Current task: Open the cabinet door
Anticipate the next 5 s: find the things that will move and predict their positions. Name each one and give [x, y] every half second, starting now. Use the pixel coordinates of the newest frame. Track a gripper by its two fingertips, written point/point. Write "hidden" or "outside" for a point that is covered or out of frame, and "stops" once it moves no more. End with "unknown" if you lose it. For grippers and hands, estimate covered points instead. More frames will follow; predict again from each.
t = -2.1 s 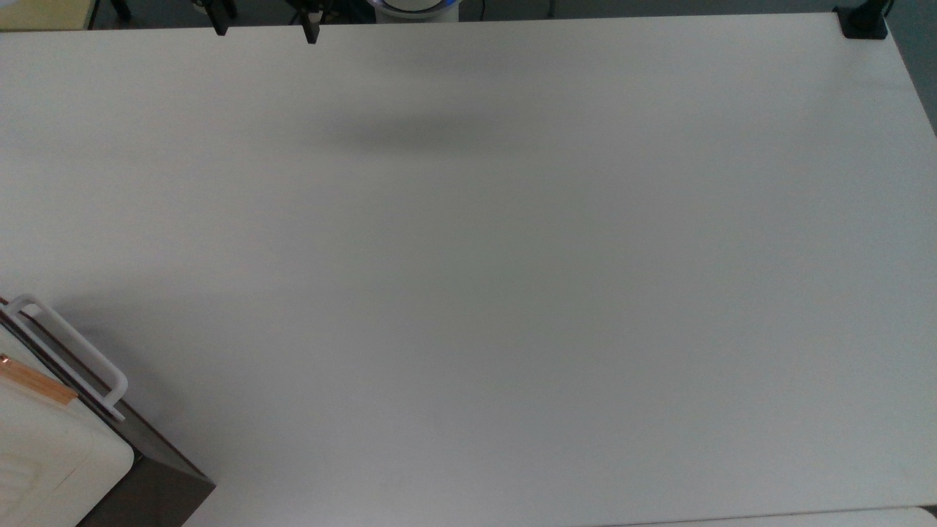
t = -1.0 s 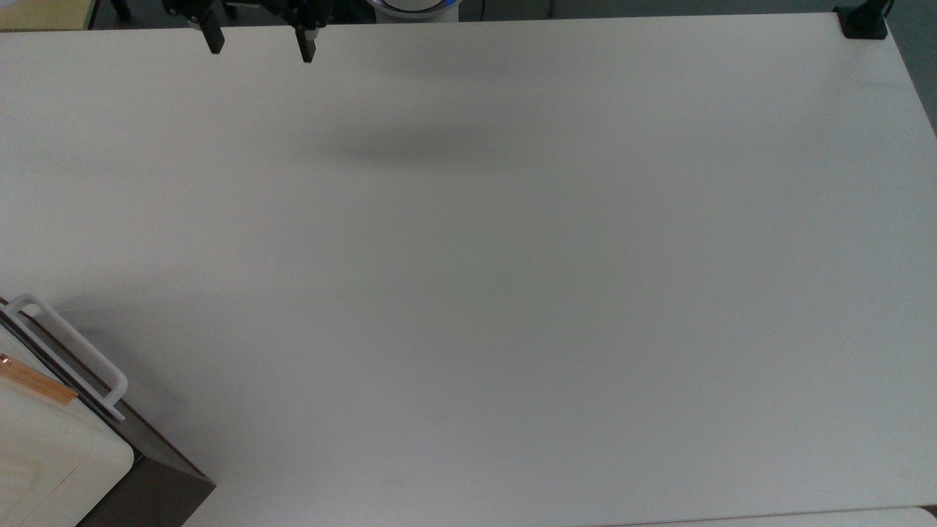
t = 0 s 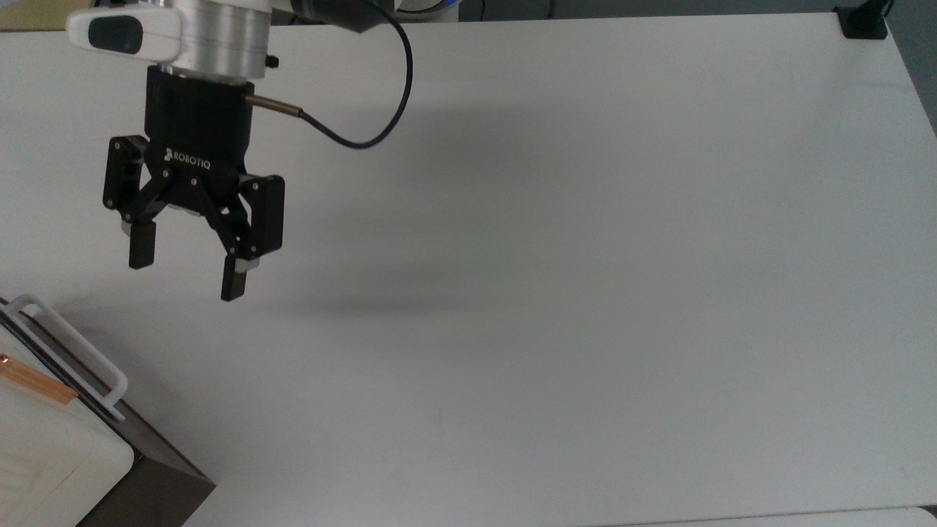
gripper: [143, 271]/[226, 299] [79, 317]/[155, 355] [47, 356]/[116, 396] [43, 366]/[113, 407] [23, 367]/[90, 408] [22, 373]/[80, 408] [28, 387]/[51, 402] outside/[5, 364] outside/[14, 346] [27, 345]/[92, 385] [37, 361]/[104, 401]

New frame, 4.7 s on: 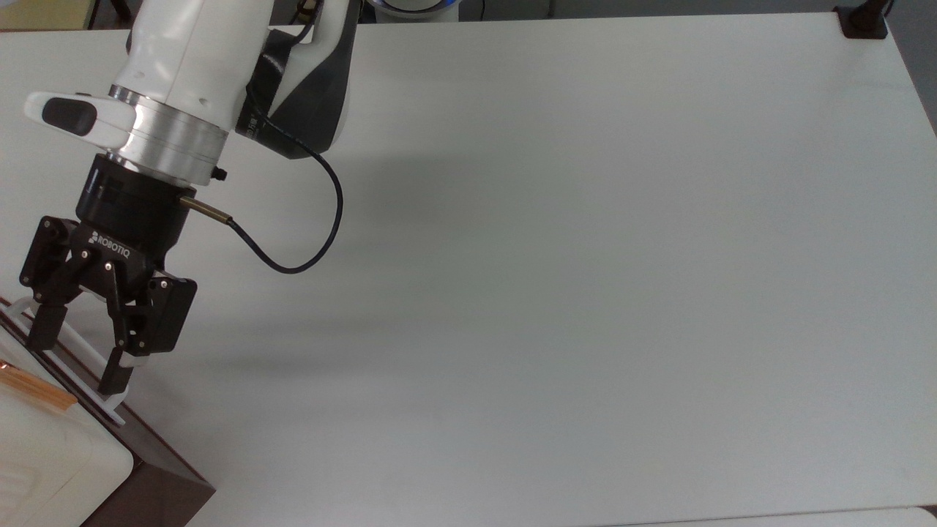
cream cabinet door with copper handle: [31, 386] [31, 386] [31, 386] [31, 386] [31, 386] [31, 386] [31, 386] [38, 377] [54, 340] [59, 308] [62, 281]
gripper: [39, 353]/[105, 392] [24, 359]/[92, 400] [10, 365]/[80, 408] outside/[61, 404] outside/[34, 399] [17, 388]/[33, 397] [15, 386]/[31, 396] [33, 374]/[49, 383] [82, 349]/[99, 356] [112, 308]/[129, 314] [108, 278]/[142, 288]

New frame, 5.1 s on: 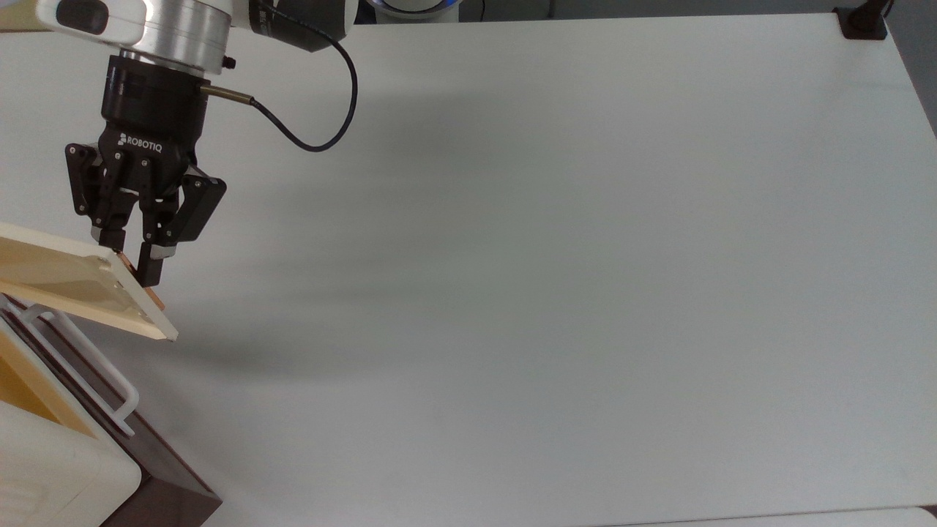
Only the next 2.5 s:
cream cabinet door with copper handle: [63, 278] [70, 237] [72, 182] [69, 157] [65, 142] [63, 137]
gripper: [107, 274]/[144, 286] [127, 239]/[175, 254] [192, 161]/[235, 167] [217, 53]/[265, 61] [284, 29]/[357, 44] [270, 25]/[348, 41]

